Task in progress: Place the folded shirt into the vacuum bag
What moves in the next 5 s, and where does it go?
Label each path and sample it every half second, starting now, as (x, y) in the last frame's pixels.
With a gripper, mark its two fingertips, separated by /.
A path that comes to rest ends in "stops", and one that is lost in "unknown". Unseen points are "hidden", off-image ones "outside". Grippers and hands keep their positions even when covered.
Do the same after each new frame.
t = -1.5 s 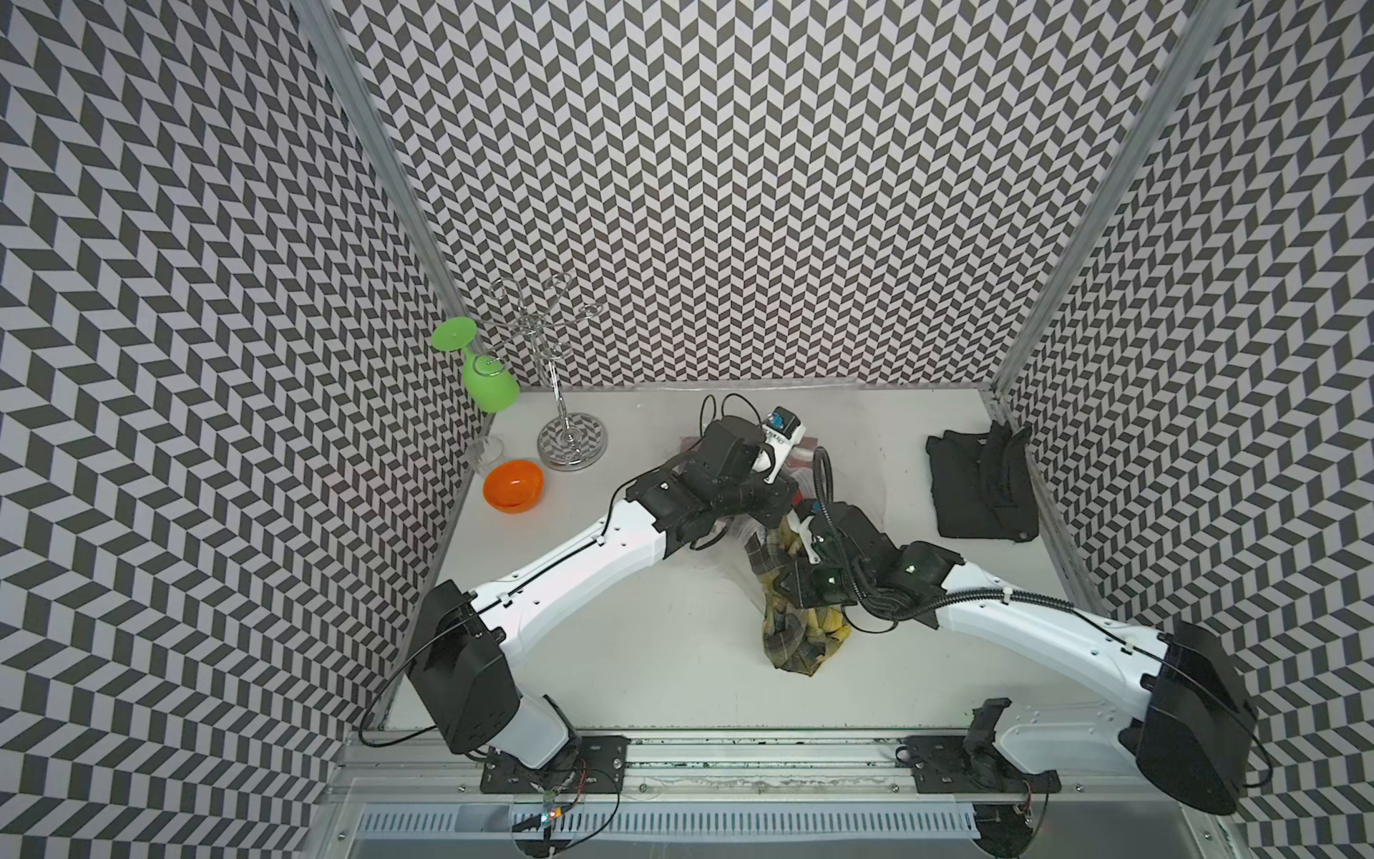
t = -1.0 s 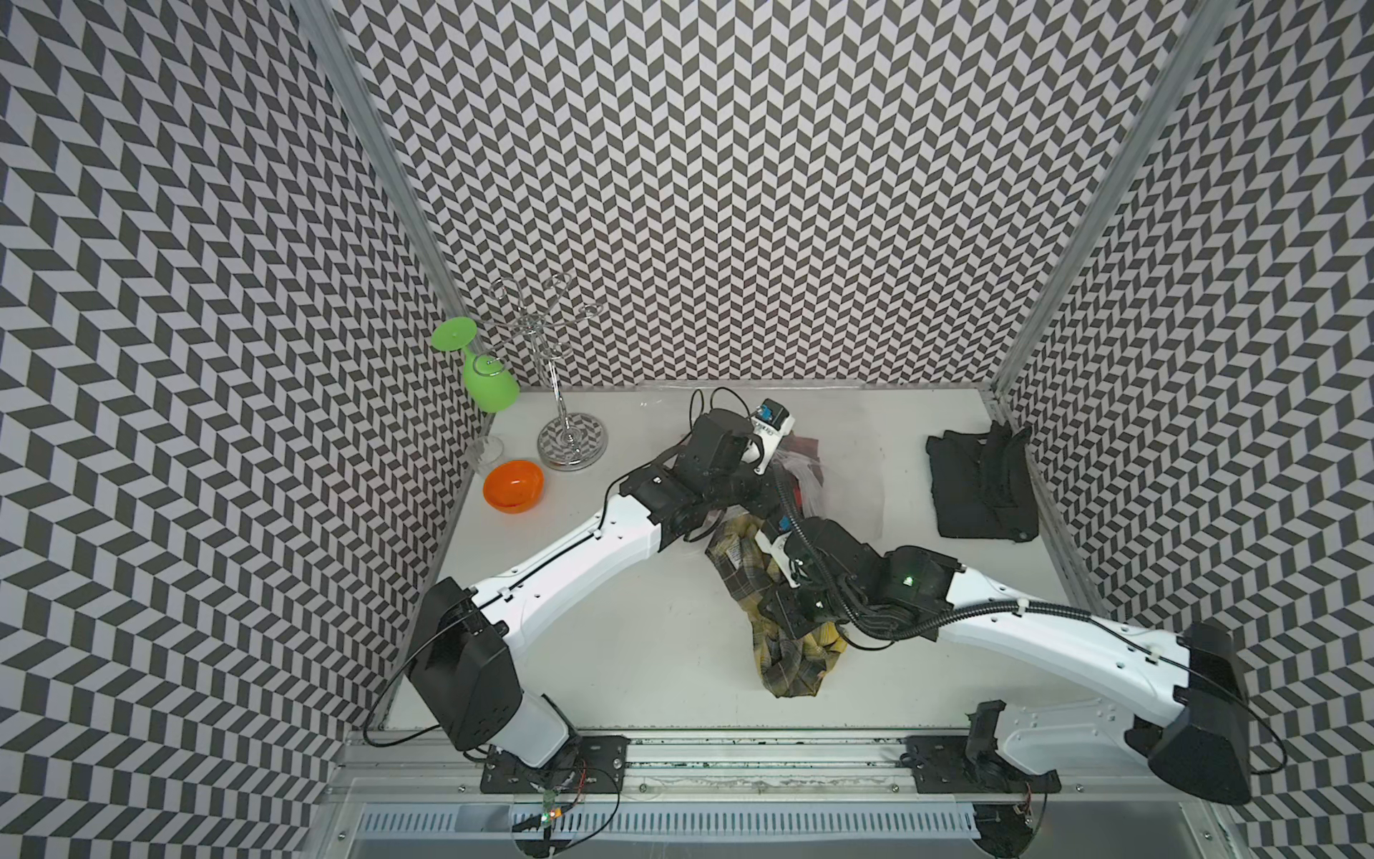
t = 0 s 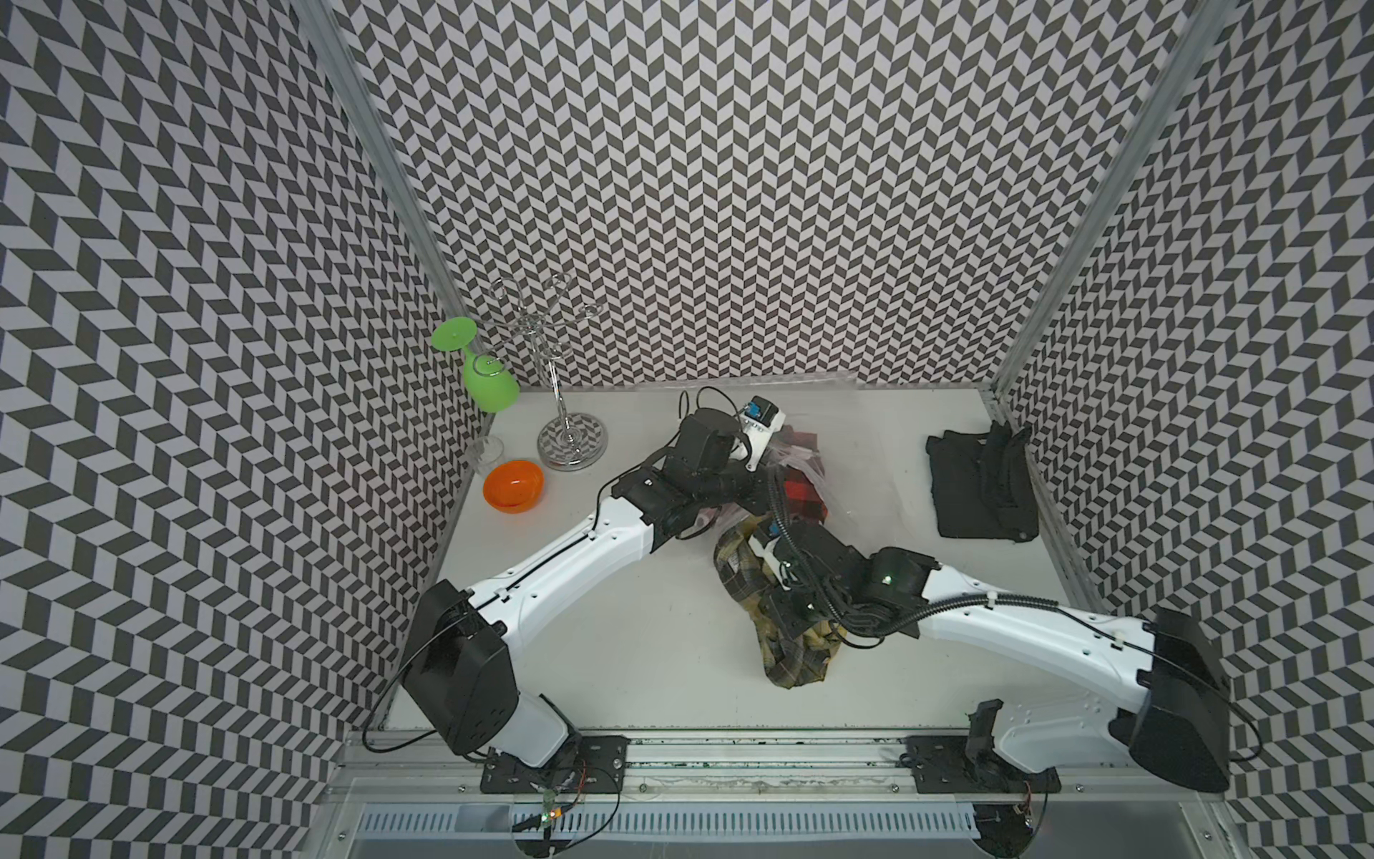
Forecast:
yellow plaid shirt: (777, 599) (789, 585) (800, 571) (799, 567) (797, 554) stops
red plaid shirt: (775, 479) (764, 484) (754, 490) (749, 490) (745, 485) stops
left gripper: (769, 490)/(764, 496) (782, 496)/(778, 502) (795, 502)/(791, 509) (801, 505)/(797, 511) (799, 505)/(794, 511) (805, 520)/(801, 526) (819, 527)/(815, 533) (822, 528)/(818, 535) (831, 533)/(827, 540) stops
right gripper: (769, 599)/(775, 608) (778, 574)/(782, 584) (786, 549)/(789, 559) (788, 545)/(790, 556) (807, 548)/(809, 565) (822, 597)/(814, 612) (801, 588)/(794, 601) (805, 607)/(797, 621) (805, 602)/(799, 613) (804, 596)/(798, 607) (798, 588)/(792, 599)

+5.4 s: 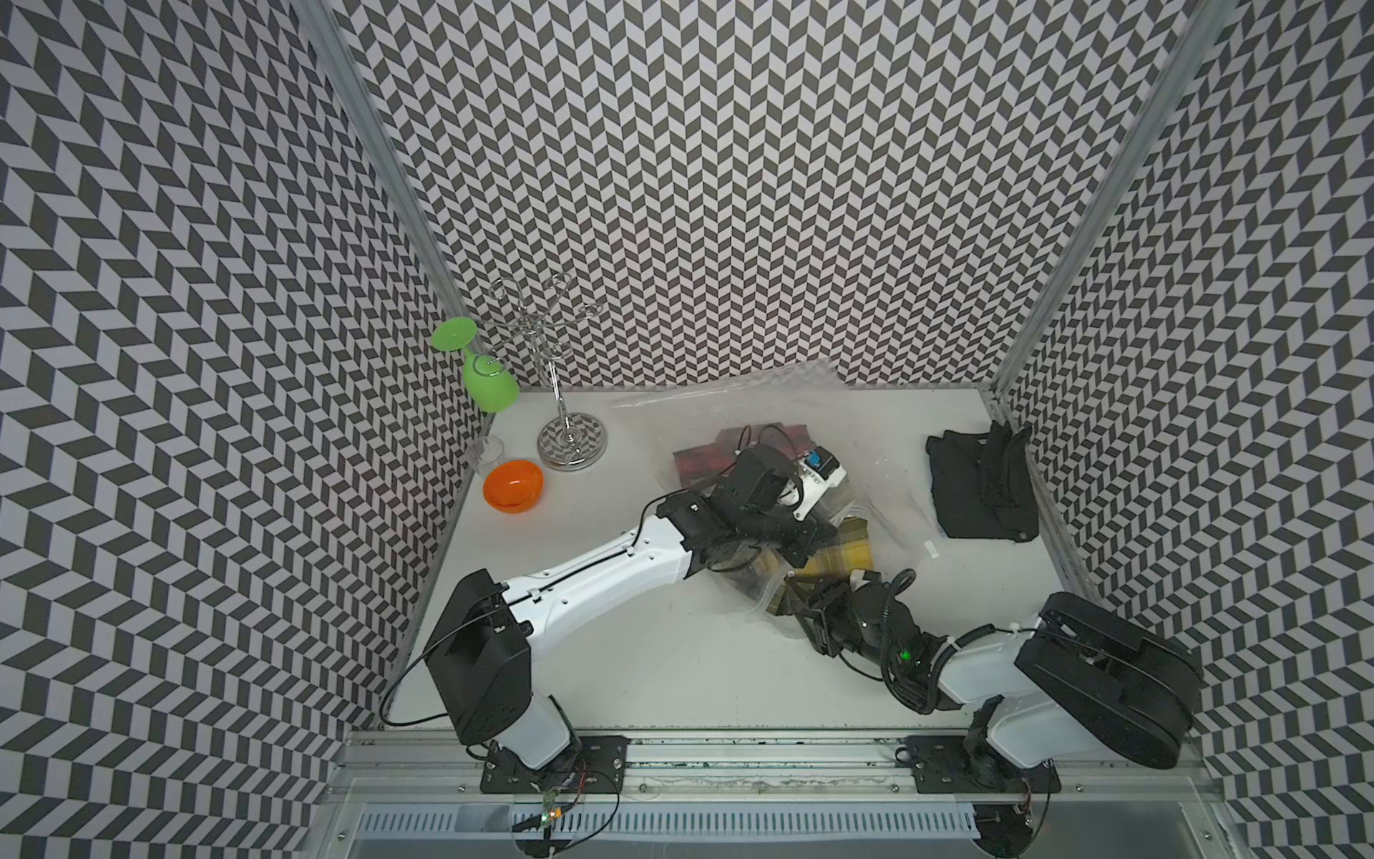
yellow plaid shirt: (805, 550) (807, 541) (798, 529) (788, 518) (788, 518) (786, 518) (764, 498) (756, 494) (741, 472) (726, 467) (720, 478)
red plaid shirt: (747, 475) (745, 470) (740, 465) (734, 460) (734, 460) (732, 460) (728, 455) (724, 457) (713, 457) (702, 458) (699, 463)
right gripper: (797, 588)/(790, 599) (816, 569)/(807, 578) (816, 550)/(807, 558) (816, 530)/(807, 539) (816, 532)/(807, 540) (805, 537)/(797, 545) (794, 528)/(786, 537) (794, 522)/(786, 530) (787, 463)/(779, 471) (779, 458)/(770, 467) (783, 503)/(774, 514)

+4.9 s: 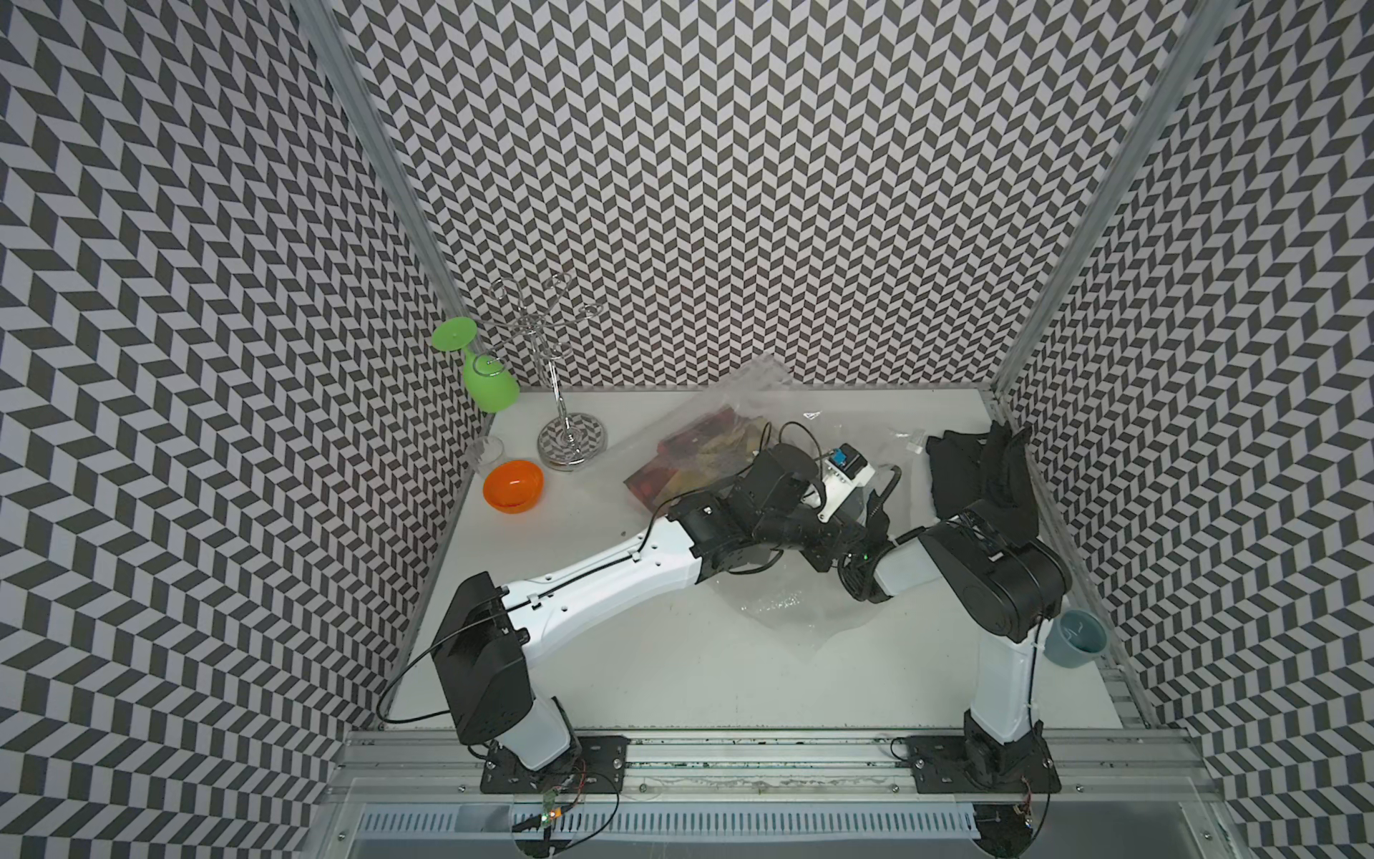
right gripper: (781, 498)/(773, 509) (788, 524)/(779, 535) (769, 494)/(760, 505) (788, 504)/(781, 516) (808, 514)/(801, 528) (817, 518)/(810, 533) (801, 488)/(793, 501) (784, 461)/(774, 473) (795, 498)/(788, 512) (793, 499)/(786, 514) (750, 460)/(740, 474)

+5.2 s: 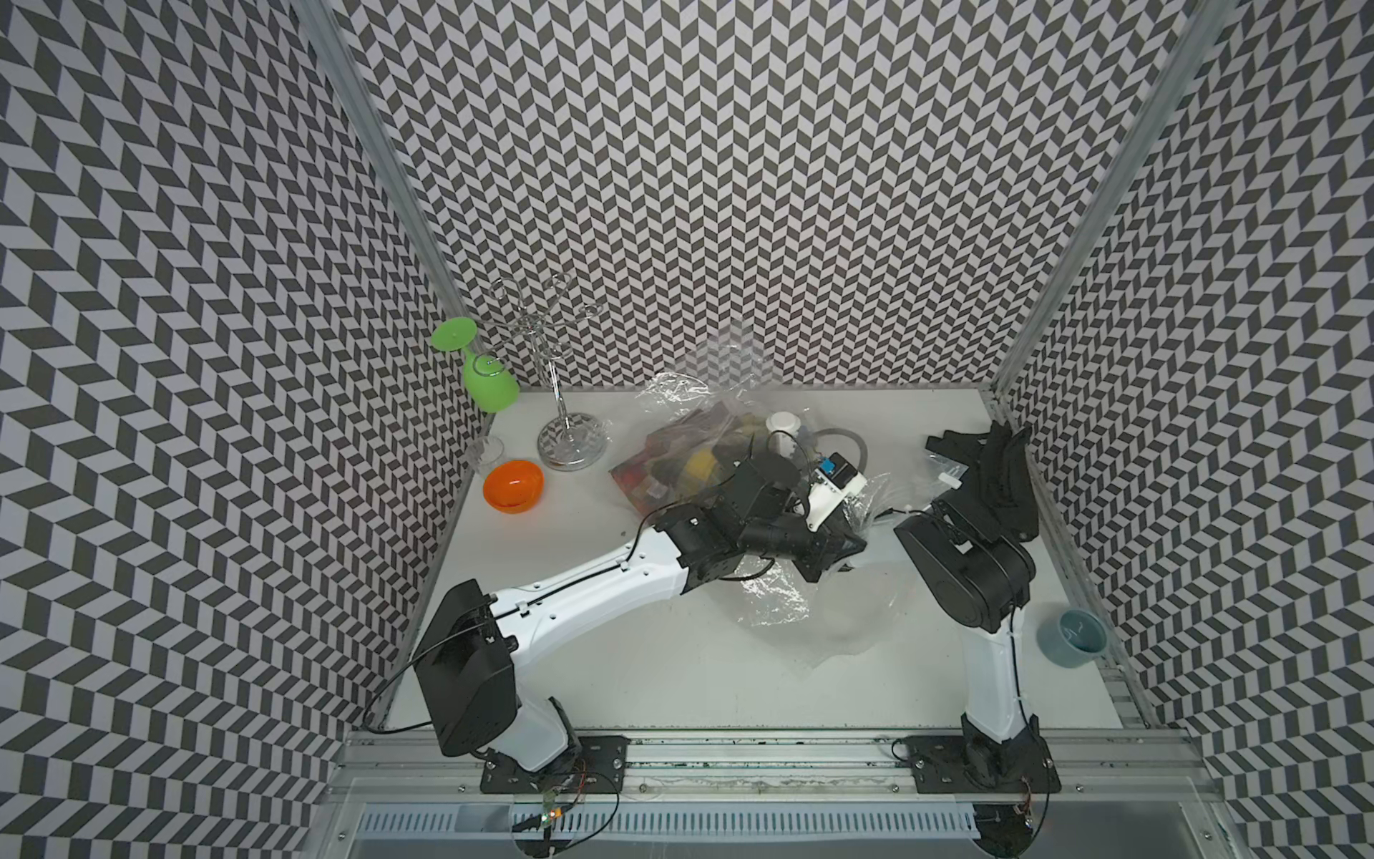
clear plastic vacuum bag: (764, 496) (760, 500) (760, 501) (760, 502) (759, 502) (758, 501) (755, 500) (751, 502) (754, 508) (761, 522) (763, 534)
left gripper: (865, 543)/(861, 550) (865, 549)/(861, 555) (855, 550)/(851, 557) (842, 551)/(838, 558) (834, 547)/(830, 554) (828, 539)/(824, 546) (808, 519)/(803, 525) (801, 516)/(797, 523) (804, 528)/(799, 534) (817, 571)/(813, 578) (811, 615)/(806, 621)
right gripper: (732, 445)/(721, 457) (747, 486)/(738, 499) (763, 487)/(754, 500) (766, 467)/(755, 480) (776, 472)/(767, 486) (793, 493)/(786, 510) (816, 528)/(809, 548) (829, 495)/(831, 522) (866, 459)/(882, 492) (895, 457)/(909, 489) (859, 487)/(875, 512)

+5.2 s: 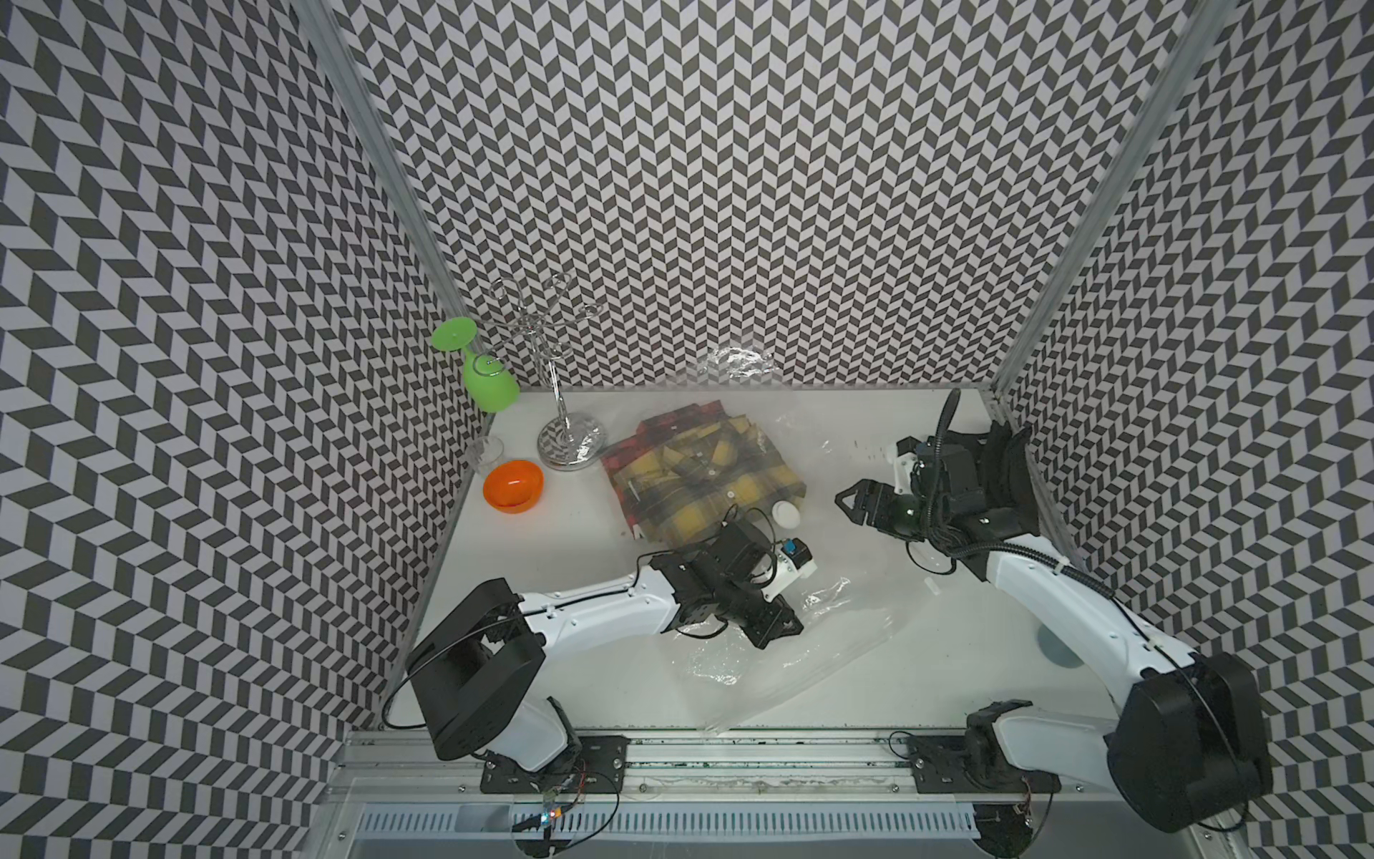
clear plastic vacuum bag: (762, 537) (758, 512) (758, 500) (758, 494) (761, 489) (764, 485) (764, 481) (766, 483) (763, 486) (762, 491) (762, 500)
left gripper: (803, 625)/(799, 631) (816, 536)/(812, 542) (822, 502)/(817, 508) (845, 498)/(840, 505) (859, 509)/(854, 515) (861, 509)/(857, 515) (869, 509)/(865, 515) (878, 505)/(874, 511) (868, 513)/(864, 519) (862, 522)/(858, 528) (844, 531)/(839, 537)
right gripper: (835, 498)/(852, 522) (869, 470)/(888, 505) (831, 531)/(852, 562) (813, 539)/(824, 568) (794, 522)/(790, 544) (756, 515)/(749, 535) (751, 509)/(745, 528) (747, 494)/(741, 511) (745, 504)/(739, 521) (747, 515)/(740, 532) (769, 542)/(766, 564)

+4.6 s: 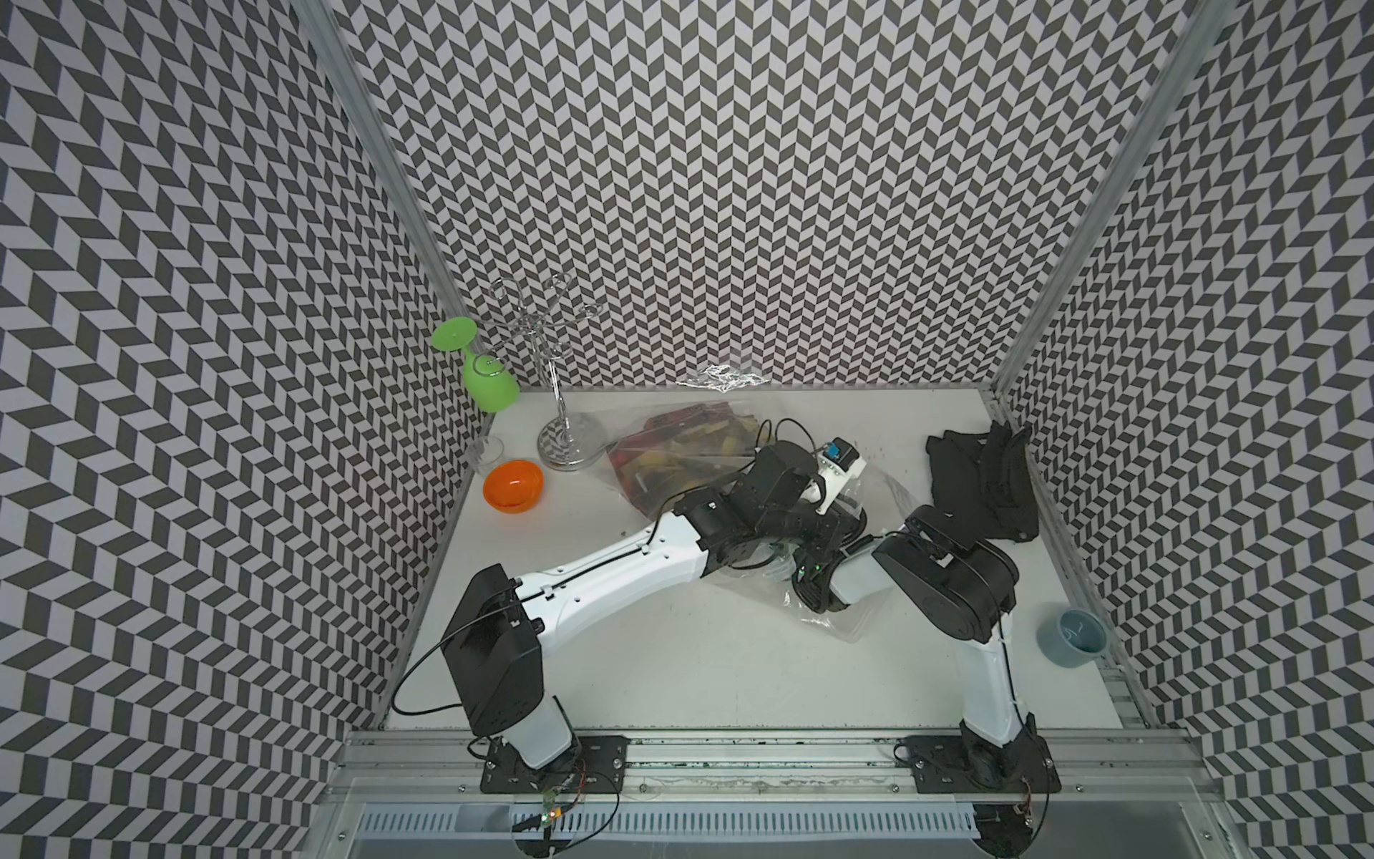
clear plastic vacuum bag: (762, 492) (762, 503) (761, 506) (760, 510) (757, 511) (756, 514) (757, 527) (746, 529) (757, 540) stops
left gripper: (861, 524)/(857, 530) (839, 533)/(835, 539) (828, 527)/(823, 534) (816, 522)/(812, 528) (804, 516)/(799, 522) (795, 520)/(790, 526) (789, 564)/(785, 571) (728, 555)/(723, 564) (716, 514)/(705, 533) (746, 509)/(732, 528) (792, 520)/(781, 537)
right gripper: (747, 518)/(741, 535) (775, 548)/(773, 571) (791, 549)/(784, 573) (807, 549)/(796, 575) (805, 539)/(794, 563) (792, 521)/(802, 551) (835, 455)/(853, 492) (897, 451)/(900, 474) (924, 447)/(918, 475) (924, 445)/(917, 468) (912, 453)/(908, 477)

